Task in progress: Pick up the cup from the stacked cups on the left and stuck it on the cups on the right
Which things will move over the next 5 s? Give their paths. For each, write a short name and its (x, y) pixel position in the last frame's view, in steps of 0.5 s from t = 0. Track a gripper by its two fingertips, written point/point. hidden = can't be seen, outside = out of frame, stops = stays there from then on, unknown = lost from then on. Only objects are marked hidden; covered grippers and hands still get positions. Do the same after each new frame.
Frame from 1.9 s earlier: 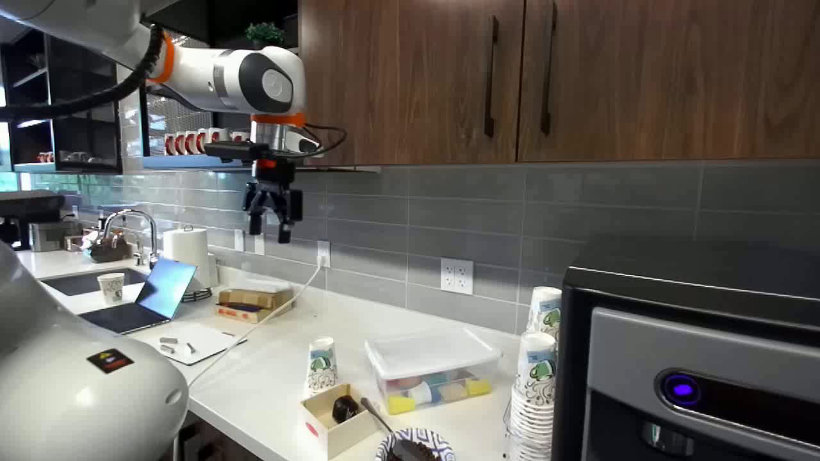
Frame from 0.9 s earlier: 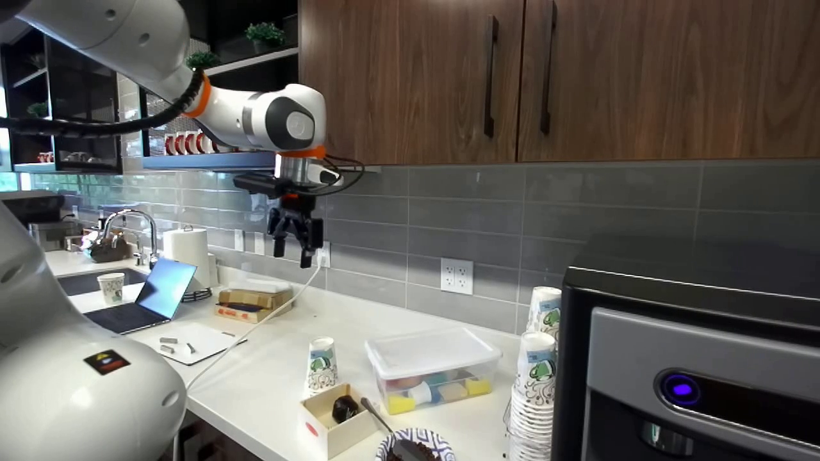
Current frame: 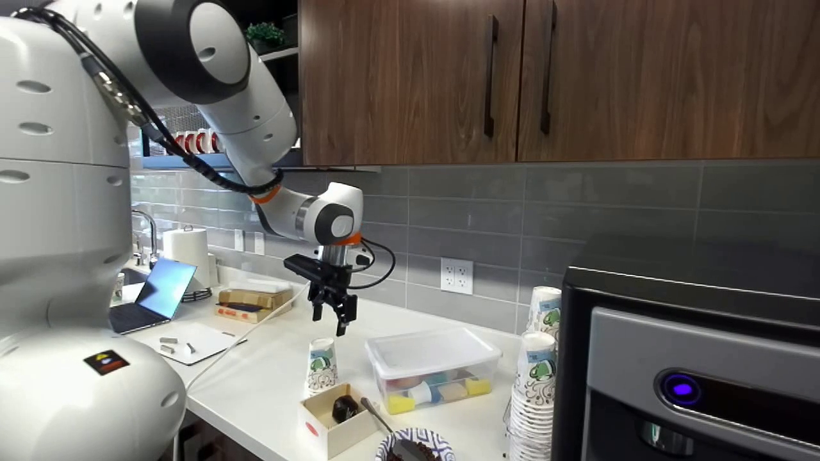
patterned paper cup: (322, 362) (322, 362) (322, 362) (320, 362) (311, 361) (304, 340) (303, 314) (326, 294) (379, 286) (436, 289) (476, 293)
short stack of paper cups: (322, 370) (322, 370) (322, 370) (319, 371) (307, 371) (302, 369) stops
gripper: (340, 334)/(318, 321) (344, 350)/(321, 336) (341, 358)/(323, 347) (332, 357)/(328, 354) (328, 356)/(326, 355) (320, 330)/(319, 330) (312, 303)/(311, 303) (327, 280)/(326, 279) (381, 276)/(381, 275) (437, 275)/(437, 274) (481, 277)/(481, 276)

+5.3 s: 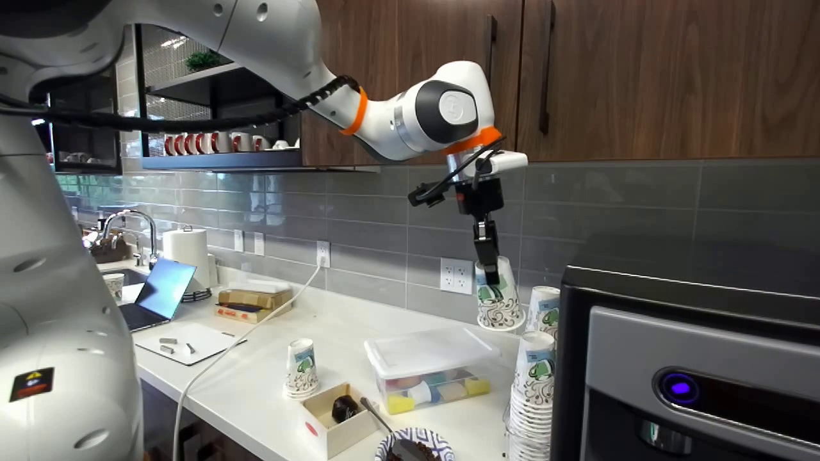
patterned paper cup: (497, 295) (509, 299) (521, 303) (524, 300) (528, 306) (530, 310) (531, 318) (533, 319) (532, 322) (534, 342) (535, 349)
gripper: (494, 283)/(494, 283) (509, 292)/(509, 291) (516, 295)/(516, 294) (516, 288)/(517, 287) (518, 297)/(519, 296) (520, 299)/(521, 298) (520, 306)/(521, 305) (523, 303)/(525, 302) (521, 304)/(523, 303) (526, 306)/(530, 304) (519, 301)/(536, 292)

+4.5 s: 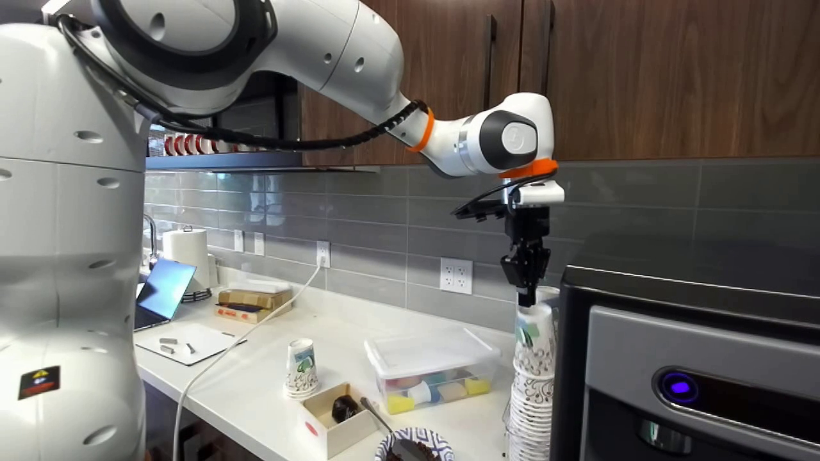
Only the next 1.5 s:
patterned paper cup: (534, 342) (535, 349) (535, 355) (536, 360)
gripper: (526, 306)/(530, 305) (519, 302)/(536, 293) (512, 292)/(535, 280) (469, 301)/(494, 289)

